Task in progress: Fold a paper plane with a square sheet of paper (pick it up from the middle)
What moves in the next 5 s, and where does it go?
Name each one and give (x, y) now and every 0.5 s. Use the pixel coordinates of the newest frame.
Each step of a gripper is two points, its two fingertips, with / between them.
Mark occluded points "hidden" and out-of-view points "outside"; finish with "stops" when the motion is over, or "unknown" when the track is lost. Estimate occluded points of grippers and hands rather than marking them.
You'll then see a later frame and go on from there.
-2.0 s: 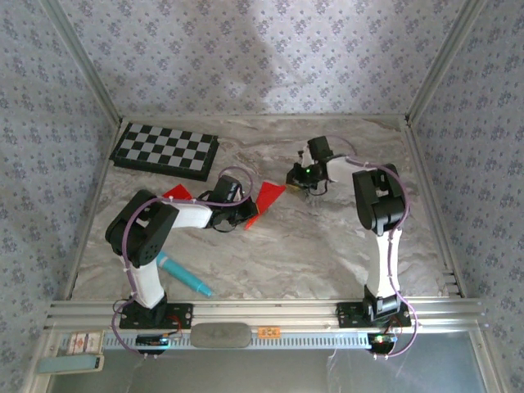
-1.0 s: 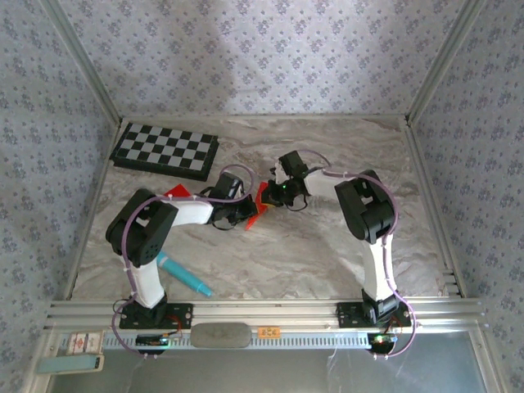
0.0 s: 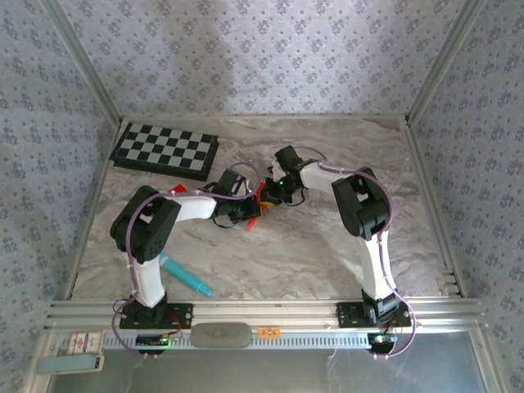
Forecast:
red paper plane: (262, 202) (262, 202) (262, 202) (263, 202) (263, 203) (262, 205) (259, 206) (253, 207) (248, 208) (250, 209) (255, 210)
robot's left gripper: (260, 215)/(260, 215) (257, 222)/(257, 222) (251, 233)/(251, 233) (223, 212)/(234, 209) (186, 214)/(210, 202) (184, 218)/(208, 205) (184, 220)/(208, 207) (180, 219)/(202, 204) (199, 217)/(216, 201) (225, 220)/(238, 209) (238, 213)/(245, 207)
robot's right gripper: (262, 202)/(263, 203) (263, 203)/(263, 203) (263, 202)/(263, 203) (260, 189)/(269, 190) (259, 190)/(276, 190) (261, 199)/(275, 199) (269, 200)/(274, 200) (268, 184)/(269, 184) (253, 198)/(253, 198) (258, 207)/(259, 207) (263, 207)/(263, 208)

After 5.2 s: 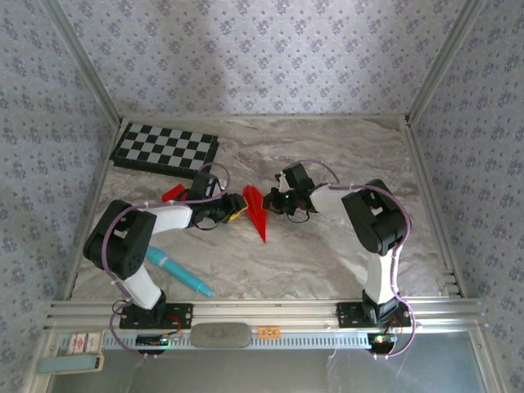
robot's left gripper: (240, 212)/(247, 206) (247, 207)/(248, 206) (243, 206)/(243, 206) (239, 211)/(239, 211) (236, 213)/(240, 210) (246, 217)/(253, 212) (254, 223)/(261, 218) (261, 222)/(270, 216) (259, 224)/(264, 220) (260, 219)/(261, 219) (256, 200)/(256, 200)
robot's right gripper: (263, 206)/(263, 207) (263, 206)/(263, 206) (267, 200)/(267, 200) (272, 205)/(272, 205) (272, 206)/(273, 206) (271, 207)/(271, 208) (271, 207)/(271, 207) (268, 206)/(268, 206) (266, 205)/(266, 205) (265, 205)/(266, 206) (287, 182)/(302, 187)

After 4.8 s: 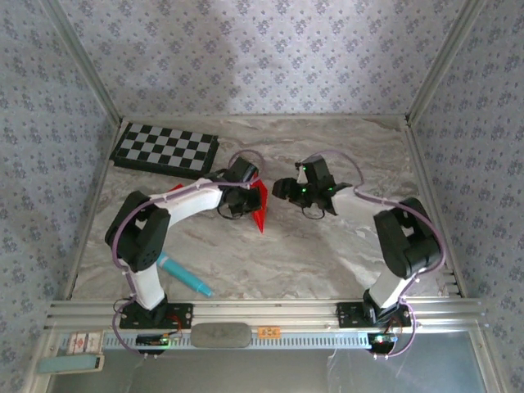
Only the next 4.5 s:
red paper plane: (257, 201) (257, 198) (257, 195) (258, 192) (260, 188) stops
robot's left gripper: (257, 209)/(257, 209) (255, 197)/(255, 197) (251, 201)/(255, 201) (251, 199)/(258, 199) (252, 195)/(261, 195) (249, 182)/(262, 182) (191, 165)/(219, 157) (127, 215)/(155, 198) (124, 217)/(153, 204) (147, 197)/(175, 193)
robot's right gripper: (274, 191)/(285, 196) (299, 187)/(316, 192) (300, 188)/(316, 193) (299, 187)/(317, 193) (299, 187)/(317, 193) (299, 187)/(318, 193) (313, 162)/(341, 166) (360, 182)/(390, 192) (353, 190)/(382, 195) (350, 187)/(379, 188)

